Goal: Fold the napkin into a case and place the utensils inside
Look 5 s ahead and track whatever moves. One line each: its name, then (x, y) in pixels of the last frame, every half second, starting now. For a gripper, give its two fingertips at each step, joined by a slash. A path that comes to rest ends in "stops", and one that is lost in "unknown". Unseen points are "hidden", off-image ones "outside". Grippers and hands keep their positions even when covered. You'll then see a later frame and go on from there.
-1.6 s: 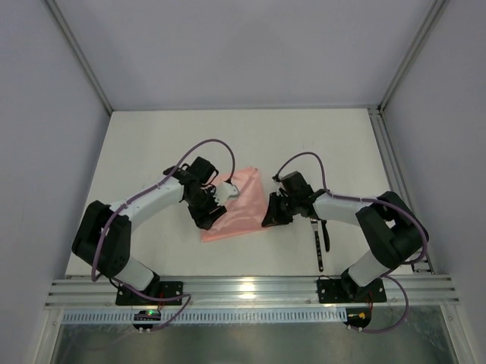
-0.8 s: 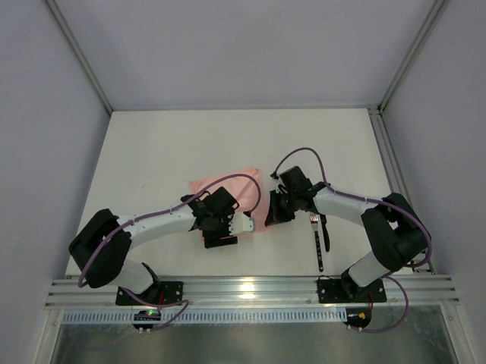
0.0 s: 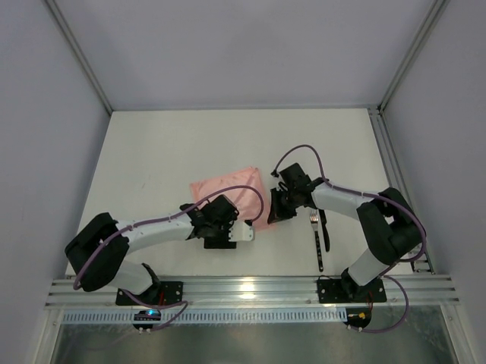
robot's left gripper: (218, 226)/(218, 243) (218, 224)/(218, 238) (218, 230)/(217, 232) (214, 232)/(214, 232) (213, 230)/(213, 230) (212, 225)/(212, 225) (213, 222)/(213, 222) (213, 223)/(213, 223) (210, 225)/(210, 225) (205, 217)/(207, 229) (203, 204)/(208, 216)
robot's right gripper: (268, 222)/(268, 222) (273, 219)/(273, 219) (271, 218)/(274, 218) (271, 214)/(286, 216) (264, 215)/(275, 219) (271, 214)/(282, 202) (260, 243)/(265, 224) (248, 231)/(249, 220) (247, 224)/(247, 224) (247, 227)/(247, 227) (245, 223)/(245, 223)

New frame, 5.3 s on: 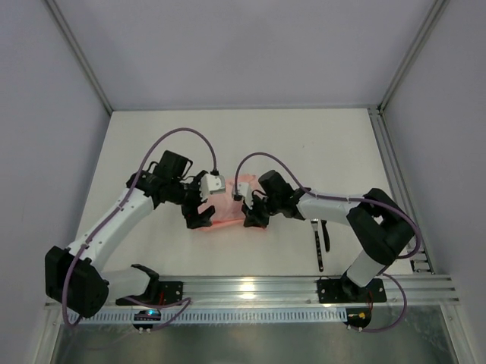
pink cloth napkin: (226, 204) (224, 203) (223, 203) (223, 202) (219, 201) (197, 202) (160, 212) (145, 215) (179, 209) (205, 203) (221, 199)
robot's left gripper: (207, 201)/(211, 225) (203, 218)/(195, 246) (209, 207)/(205, 234) (201, 212)/(201, 219) (201, 206)/(201, 206) (177, 185)/(177, 185) (123, 186)/(123, 186) (118, 178)/(118, 178) (193, 170)/(190, 180) (197, 164)/(200, 181) (173, 218)/(177, 227)
robot's right gripper: (244, 225)/(244, 225) (242, 225)/(242, 225) (238, 222)/(238, 222) (238, 222)/(238, 222) (238, 220)/(238, 220) (217, 205)/(217, 205) (164, 212)/(164, 212) (150, 210)/(150, 210) (212, 216)/(212, 216) (233, 209)/(233, 209) (252, 208)/(259, 211)

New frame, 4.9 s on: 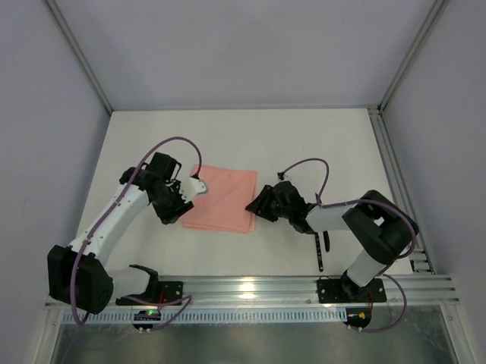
robot's left gripper: (171, 212)/(175, 222) (178, 222)/(184, 231) (182, 221)/(187, 228) (184, 224)/(185, 225) (184, 225)/(184, 225) (183, 227)/(183, 227) (183, 227)/(184, 228) (182, 220)/(185, 228) (188, 216)/(191, 220) (184, 226)/(185, 228) (184, 212)/(189, 224)
robot's right gripper: (246, 208)/(253, 211) (241, 217)/(244, 216) (240, 227)/(243, 224) (240, 232)/(243, 228) (239, 230)/(241, 228) (244, 226)/(244, 226) (251, 226)/(251, 226) (249, 228)/(250, 228) (245, 233)/(250, 226) (233, 216)/(233, 216) (238, 223)/(238, 223)

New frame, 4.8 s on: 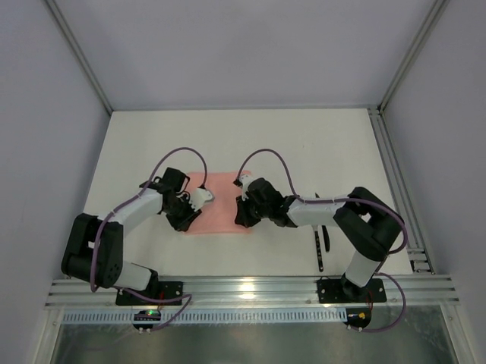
pink cloth napkin: (218, 202) (218, 202) (218, 202) (218, 202) (219, 204) (219, 206) (218, 207) (217, 210) (217, 213) stops
robot's left gripper: (184, 225)/(187, 229) (187, 215)/(189, 239) (186, 217)/(182, 238) (187, 225)/(185, 234) (189, 234)/(189, 234) (188, 234)/(188, 234) (189, 234)/(189, 234) (189, 235)/(189, 235) (189, 233)/(188, 242) (175, 221)/(179, 237) (185, 216)/(191, 237)
robot's right gripper: (236, 221)/(236, 221) (238, 222)/(238, 222) (239, 223)/(239, 223) (239, 224)/(239, 224) (238, 218)/(242, 215) (241, 242)/(245, 224) (221, 245)/(228, 224) (213, 236)/(218, 223) (219, 235)/(219, 235) (222, 246)/(222, 246) (218, 237)/(218, 237)

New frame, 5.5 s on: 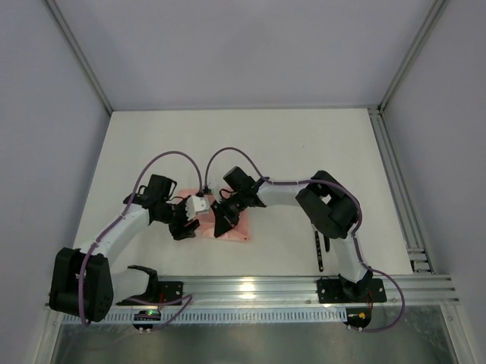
robot's left gripper: (192, 222)/(195, 235) (192, 230)/(192, 230) (193, 235)/(193, 235) (190, 226)/(190, 226) (186, 217)/(186, 217) (187, 219)/(187, 219) (188, 220)/(188, 220) (188, 220)/(188, 220) (188, 220)/(188, 220) (188, 216)/(189, 217) (187, 199)/(194, 207)
robot's right gripper: (215, 236)/(215, 236) (214, 238)/(217, 234) (220, 213)/(220, 213) (222, 223)/(222, 223) (224, 226)/(224, 226) (227, 216)/(229, 214) (238, 210)/(244, 205) (234, 226)/(240, 218) (236, 227)/(236, 227) (237, 224)/(237, 224) (235, 223)/(235, 223)

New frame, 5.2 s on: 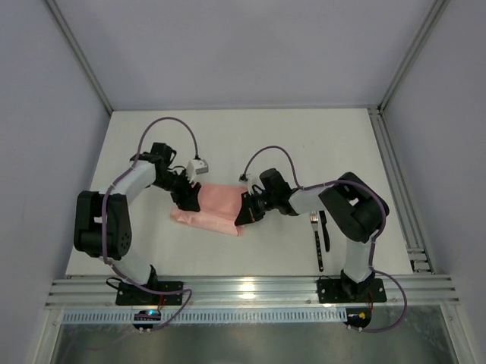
pink cloth napkin: (211, 208) (211, 209) (210, 208) (210, 207) (210, 206) (210, 206) (209, 202) (208, 200) stops
robot's left gripper: (195, 201)/(200, 210) (199, 208)/(202, 215) (199, 214)/(199, 214) (198, 215)/(198, 215) (198, 214)/(198, 214) (198, 209)/(198, 209) (194, 205)/(194, 205) stops
robot's right gripper: (235, 224)/(235, 224) (235, 225)/(235, 225) (235, 225)/(236, 225) (234, 216)/(237, 215) (236, 214)/(236, 214) (236, 214)/(236, 214) (233, 213)/(237, 212) (232, 210)/(236, 210) (235, 214)/(239, 213) (232, 215)/(237, 214) (227, 212)/(233, 210)

